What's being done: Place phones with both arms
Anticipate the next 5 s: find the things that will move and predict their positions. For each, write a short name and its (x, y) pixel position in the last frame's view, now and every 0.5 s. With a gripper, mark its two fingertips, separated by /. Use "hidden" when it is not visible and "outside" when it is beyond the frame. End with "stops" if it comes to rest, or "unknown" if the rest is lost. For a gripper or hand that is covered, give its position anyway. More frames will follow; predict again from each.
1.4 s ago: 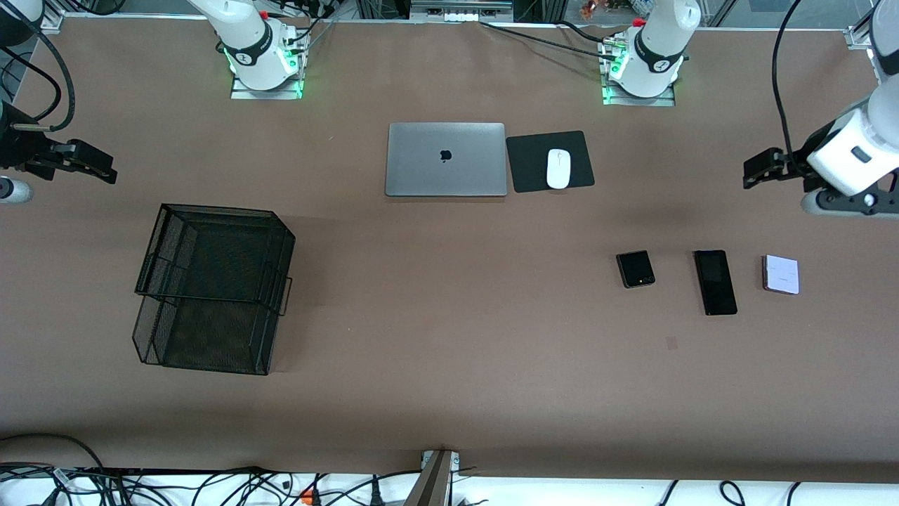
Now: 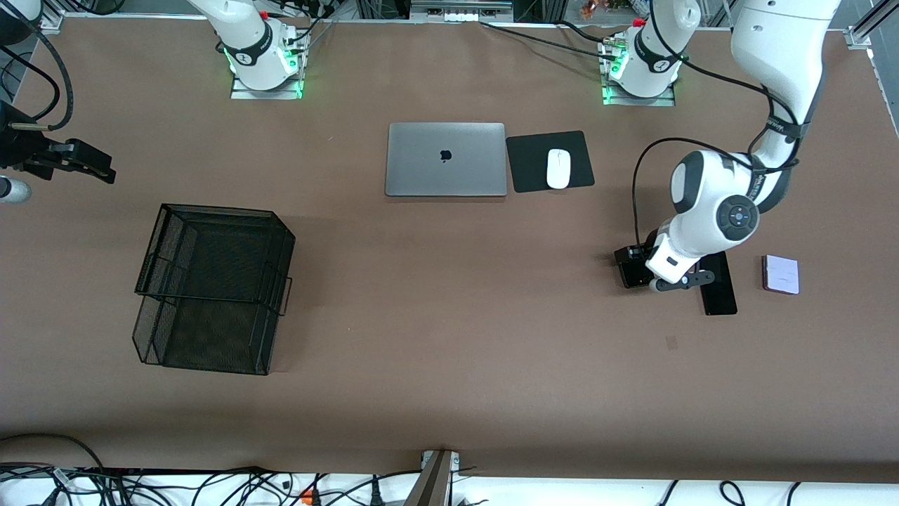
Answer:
small square black folded phone: (635, 268) (635, 268) (635, 268) (622, 269) (600, 271) hidden (428, 246) (428, 246) (428, 246) (428, 246) hidden
robot's left gripper: (619, 259)/(653, 254) (615, 270)/(649, 265) (615, 272)/(646, 267) (618, 275)/(648, 272) (524, 259)/(556, 260) (418, 246)/(447, 248) (433, 252)/(471, 250) (592, 270)/(635, 260) (692, 293)/(734, 289) (698, 297)/(737, 297) (694, 285)/(731, 283)
robot's right gripper: (53, 175)/(111, 179) (53, 175)/(111, 179) (53, 175)/(110, 179) (53, 175)/(110, 179) (51, 175)/(109, 179) (51, 175)/(109, 179) (52, 175)/(110, 179) (157, 189)/(212, 190) (373, 187)/(421, 190) (403, 223)/(445, 226) (409, 244)/(445, 246)

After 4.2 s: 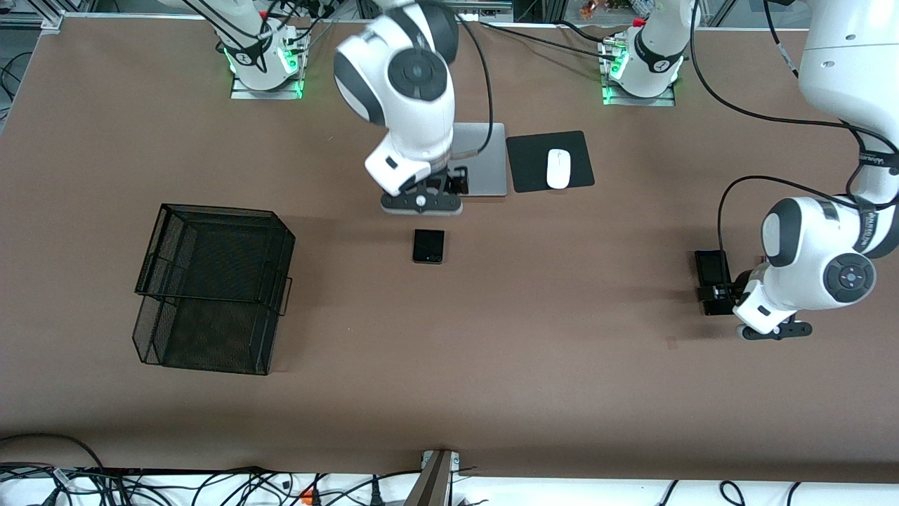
small square black folded phone: (428, 246) (428, 246) hidden hidden hidden hidden (236, 227) (195, 246) (184, 252) stops
long black smartphone: (715, 282) (715, 282) (715, 282) (711, 282) (698, 278) (626, 264) (532, 250) (467, 244) (448, 242) stops
robot's left gripper: (702, 295)/(742, 292) (701, 290)/(739, 289) (693, 281)/(729, 279) (696, 281)/(725, 279) (692, 277)/(723, 277) (610, 260)/(641, 268) (479, 243)/(508, 248) (434, 235)/(467, 237) (475, 248)/(513, 245) (650, 269)/(694, 268) (756, 275)/(800, 278)
robot's right gripper: (402, 199)/(448, 201) (406, 237)/(445, 239) (409, 246)/(445, 248) (413, 247)/(441, 248) (410, 243)/(440, 244) (319, 223)/(357, 224) (165, 222)/(203, 222) (162, 245)/(196, 246) (143, 254)/(188, 255) (213, 240)/(262, 240) (389, 221)/(431, 216)

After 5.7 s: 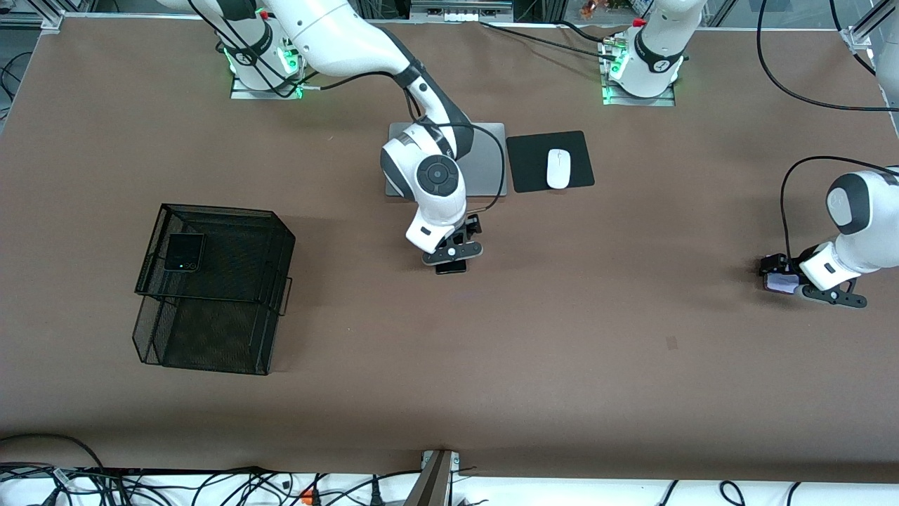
long black smartphone: (448, 242) (445, 242) (441, 243) (367, 240) (251, 234) (233, 243) (236, 252) stops
lavender folded phone: (781, 274) (771, 274) (761, 273) (668, 265) (523, 254) (476, 248) stops
robot's left gripper: (762, 273)/(799, 280) (761, 273)/(797, 280) (750, 268)/(781, 277) (673, 269)/(705, 283) (507, 256)/(538, 264) (457, 248)/(487, 252) (465, 260)/(501, 262) (550, 252)/(597, 248) (665, 232)/(721, 236) (769, 199)/(830, 200) (788, 187)/(847, 185)
robot's right gripper: (430, 244)/(465, 238) (433, 246)/(461, 241) (432, 245)/(461, 241) (356, 237)/(393, 236) (219, 238)/(256, 239) (223, 243)/(257, 244) (207, 248)/(250, 248) (221, 237)/(268, 238) (365, 223)/(410, 231) (450, 226)/(488, 235) (456, 241)/(491, 250)

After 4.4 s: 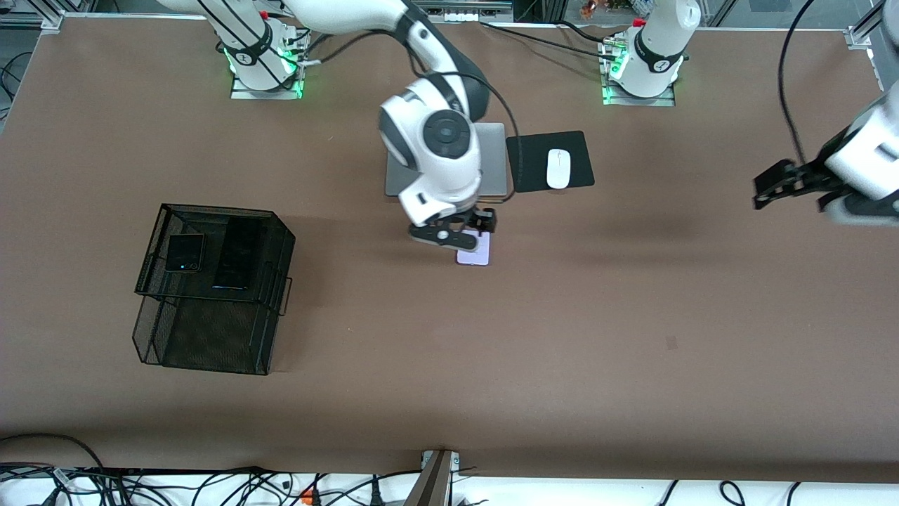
lavender folded phone: (473, 247) (473, 247) (473, 247) (471, 249) (415, 257) (249, 309) (199, 341) (211, 338) stops
robot's left gripper: (757, 204)/(816, 206) (788, 187)/(847, 185) (775, 184)/(835, 184) (776, 191)/(836, 190) (767, 190)/(827, 191) stops
robot's right gripper: (439, 224)/(479, 233) (456, 239)/(491, 249) (455, 242)/(490, 251) (454, 244)/(484, 252) (386, 249)/(424, 257) (221, 307)/(263, 309) (172, 344)/(211, 337) (189, 339)/(228, 333) (161, 329)/(204, 323) (121, 276)/(171, 271) (89, 215)/(143, 214)

